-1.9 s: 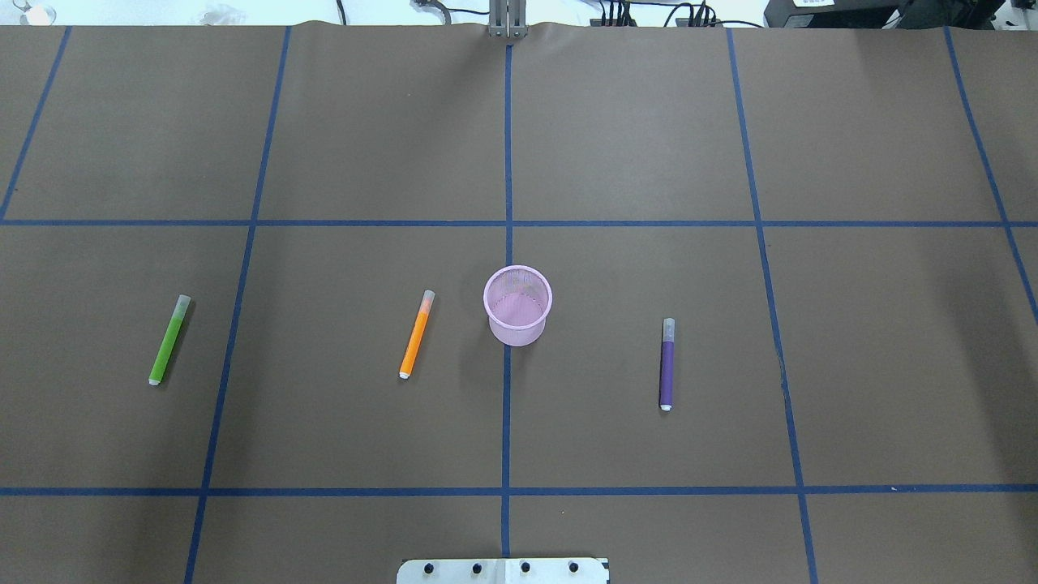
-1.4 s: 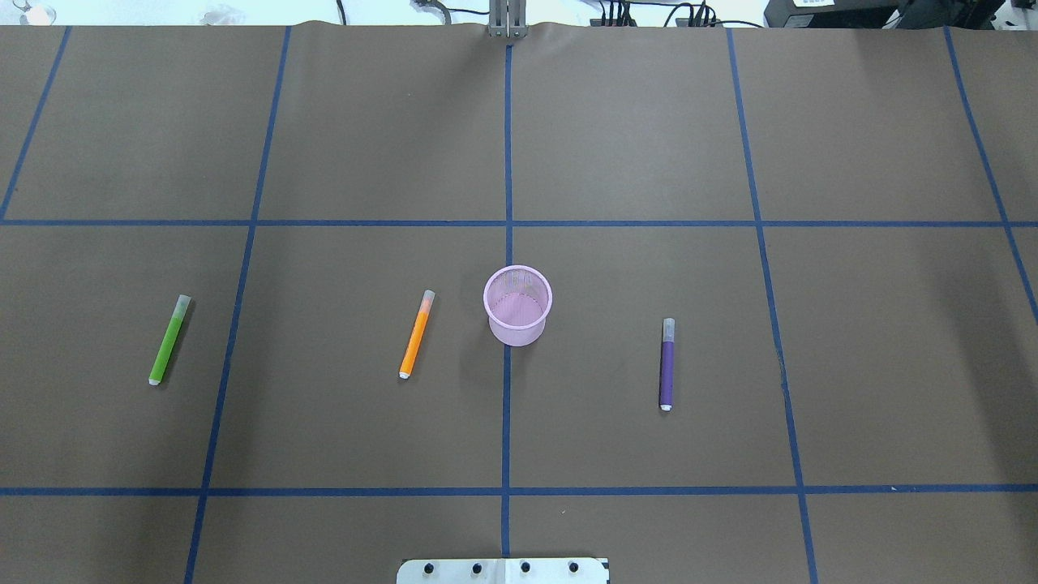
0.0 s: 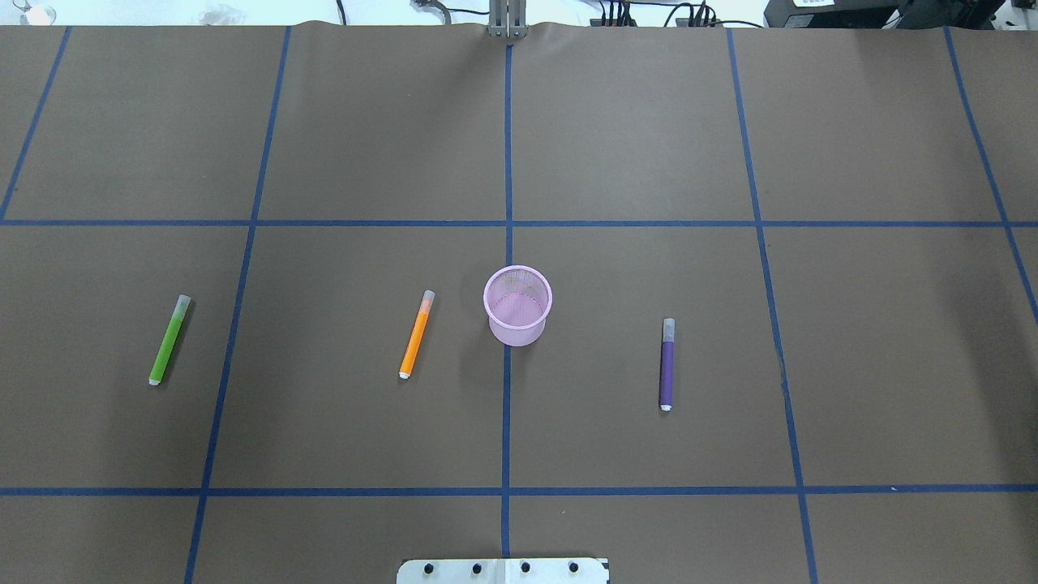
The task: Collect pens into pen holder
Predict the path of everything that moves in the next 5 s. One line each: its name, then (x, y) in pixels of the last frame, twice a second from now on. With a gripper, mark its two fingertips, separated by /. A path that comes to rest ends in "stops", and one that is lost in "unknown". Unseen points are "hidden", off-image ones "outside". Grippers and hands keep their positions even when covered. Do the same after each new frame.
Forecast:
yellow pen: hidden hidden hidden hidden hidden hidden hidden (1036, 256) (889, 187) (710, 197) (574, 225)
robot's right gripper: outside outside outside outside outside outside outside (1036, 244)/outside (884, 145)/(892, 144) (686, 155)/(694, 153) (559, 187)/(569, 185)

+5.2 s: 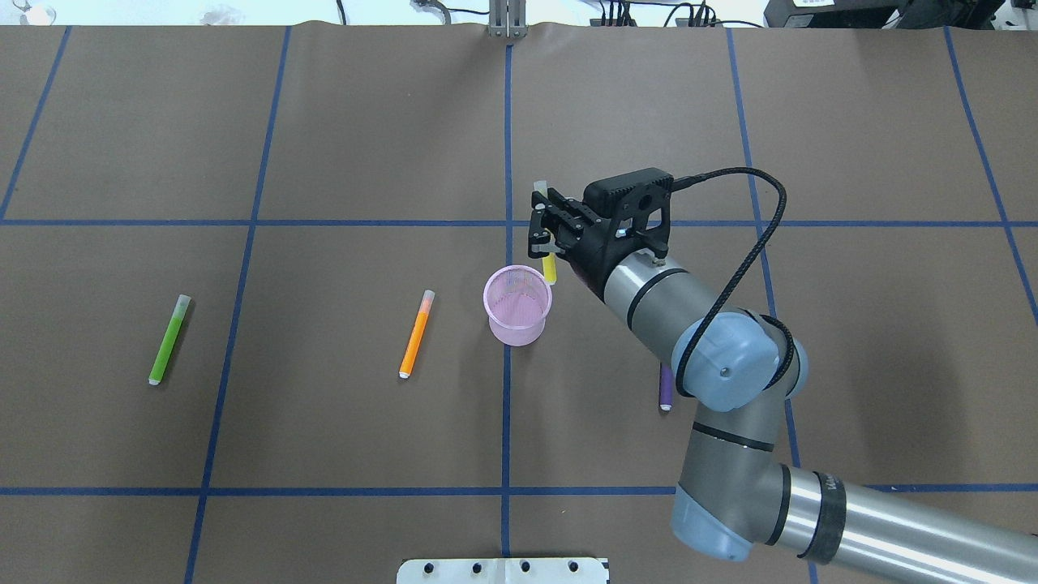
yellow pen: (545, 234) (529, 253) (513, 294) stops
robot's left gripper: outside outside outside outside outside (3, 223)/(59, 239) (101, 274)/(158, 286) (151, 284)/(201, 296) (167, 289)/(205, 299) (156, 302)/(189, 311) (161, 311)/(189, 319)
robot's right gripper: (536, 196)/(547, 194) (507, 237)/(519, 233) (488, 256)/(527, 244) (469, 230)/(537, 213) (536, 190)/(602, 182) (661, 123)/(728, 124) (827, 95)/(891, 88) (880, 99)/(943, 88) (892, 101)/(954, 89) stops

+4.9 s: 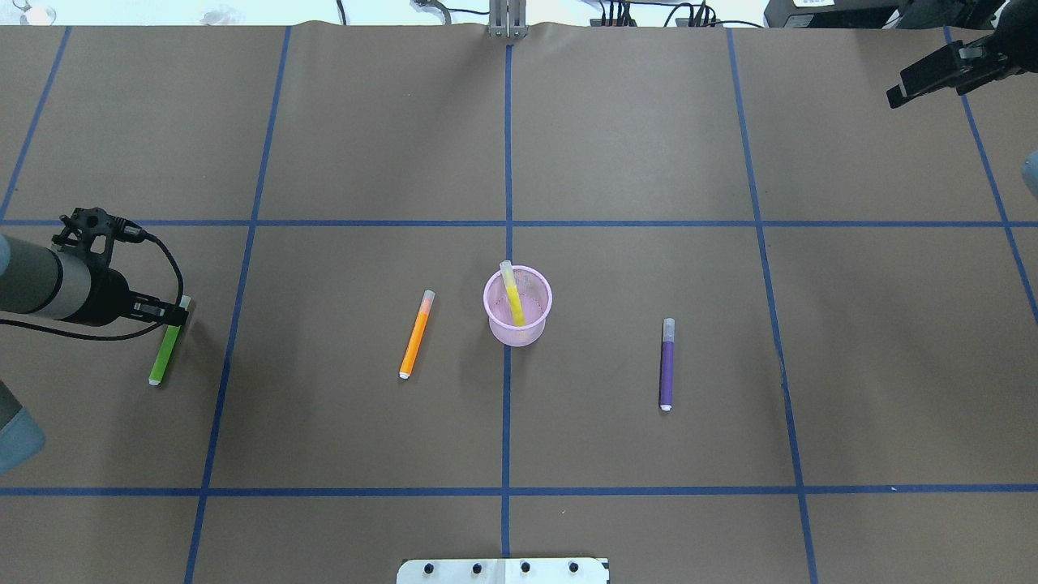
green pen: (169, 339) (169, 339) (168, 337) (195, 322) (295, 278) (396, 235) (485, 240) (518, 250) (520, 266) (513, 313) (513, 313)
robot's left gripper: (159, 310)/(188, 318) (170, 314)/(194, 321) (179, 315)/(190, 319) (189, 301)/(198, 304) (273, 229)/(282, 233) (394, 194)/(403, 200) (491, 210)/(501, 217) (526, 217)/(535, 224) (521, 224)/(545, 241) (509, 218)/(559, 255) (483, 219)/(536, 258)

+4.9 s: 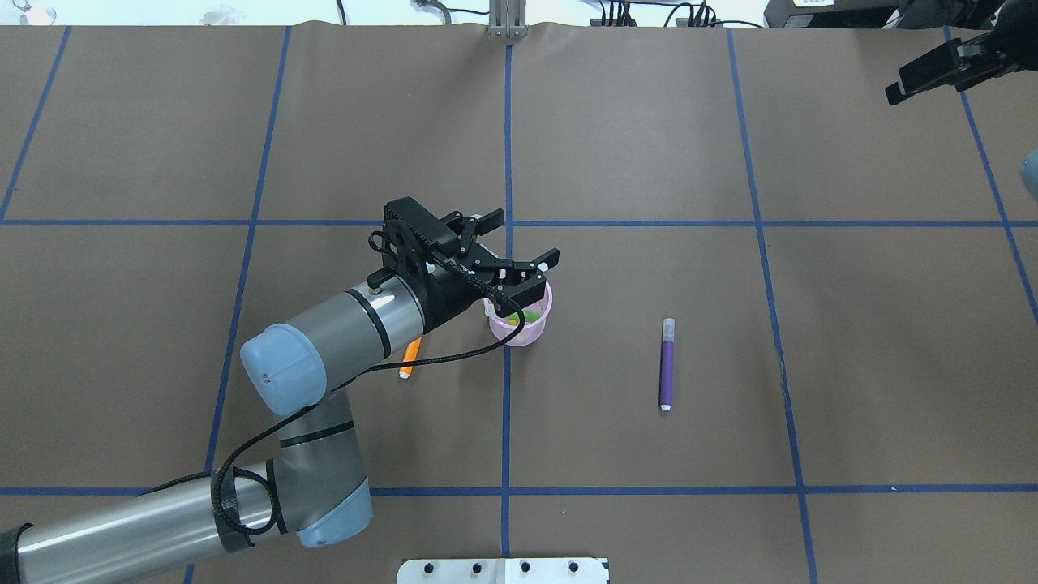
purple pen: (667, 363) (667, 363) (667, 363) (667, 363) (667, 363) (667, 363) (667, 363) (667, 363) (657, 336) (646, 306) (635, 276)
robot's left gripper: (494, 217)/(546, 255) (401, 213)/(456, 253) (275, 185)/(339, 217) (213, 162)/(279, 191) (207, 157)/(273, 187) (204, 154)/(272, 183) (199, 146)/(269, 177) (200, 146)/(269, 176) (199, 146)/(268, 177) (196, 151)/(265, 180) (215, 171)/(281, 201)
robot's right gripper: (888, 94)/(951, 83) (870, 99)/(934, 94) (813, 136)/(881, 139) (736, 204)/(803, 216) (669, 283)/(733, 295) (644, 329)/(698, 336) (652, 341)/(686, 345) (660, 349)/(683, 351) (663, 351)/(676, 352) (663, 325)/(674, 326) (631, 249)/(643, 250)

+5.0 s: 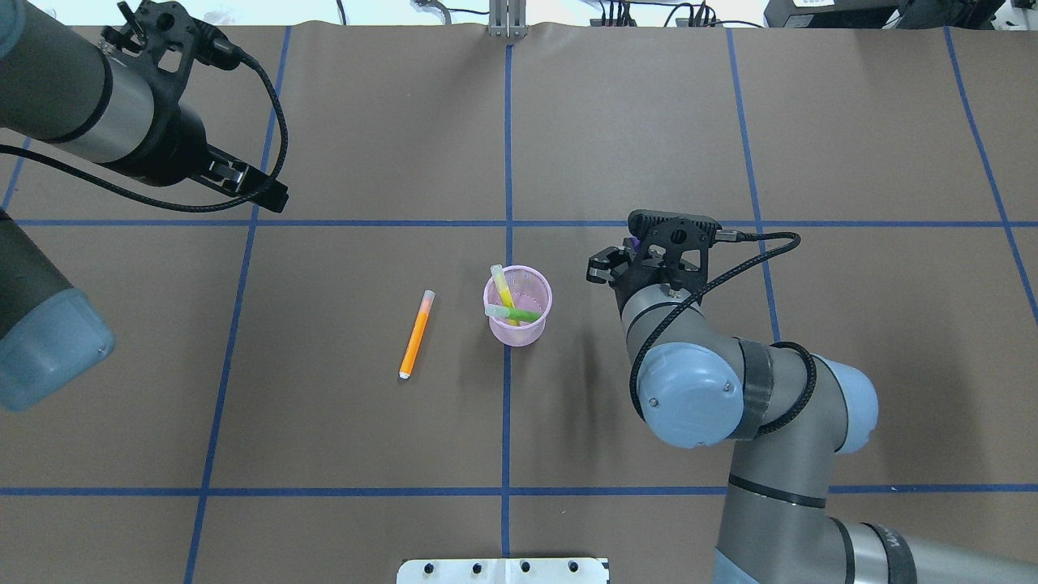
purple pen: (634, 274) (598, 271) (563, 268) (543, 266) (532, 263) (528, 262) (530, 264) (528, 272) (523, 289) hidden (522, 292)
robot's left gripper: (216, 173)/(283, 203) (223, 181)/(289, 211) (224, 183)/(290, 213) (225, 183)/(290, 213) (225, 183)/(290, 213) (225, 183)/(290, 213) (228, 182)/(292, 212) (227, 182)/(292, 212) (227, 182)/(292, 212) (232, 188)/(296, 218) (276, 237)/(339, 262)
robot's right gripper: (627, 245)/(638, 246) (569, 234)/(581, 235) (546, 249)/(559, 250) (537, 252)/(549, 252) (521, 245)/(533, 246) (524, 248)/(536, 248) (526, 248)/(538, 248) (520, 248)/(535, 248) (501, 250)/(545, 249) (496, 219)/(565, 217) (564, 177)/(632, 177)

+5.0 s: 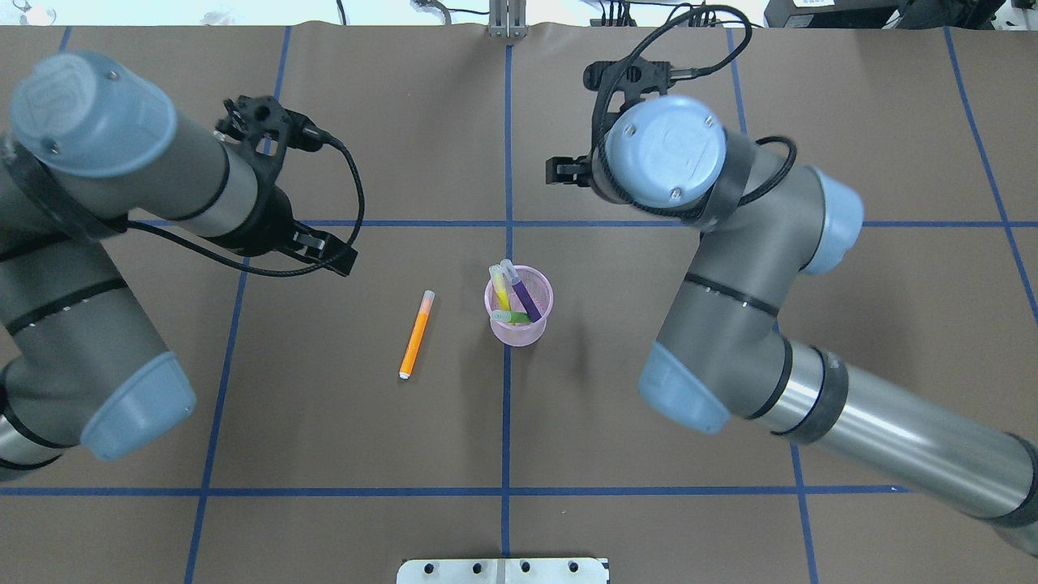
orange pen: (417, 334) (417, 334) (417, 334) (417, 334) (417, 334) (417, 334) (418, 334) (420, 333) (462, 293) (499, 261) (516, 248)
robot's left gripper: (282, 242)/(345, 266) (356, 276)/(417, 291) (397, 274)/(452, 286) (414, 285)/(440, 291) (416, 294)/(440, 299) (421, 304)/(441, 309) (420, 308)/(437, 311) (427, 306)/(437, 308) (461, 263)/(472, 267) (523, 220)/(533, 226) (538, 204)/(547, 210)
robot's right gripper: (570, 175)/(638, 175) (657, 139)/(728, 137) (713, 125)/(784, 118) stops

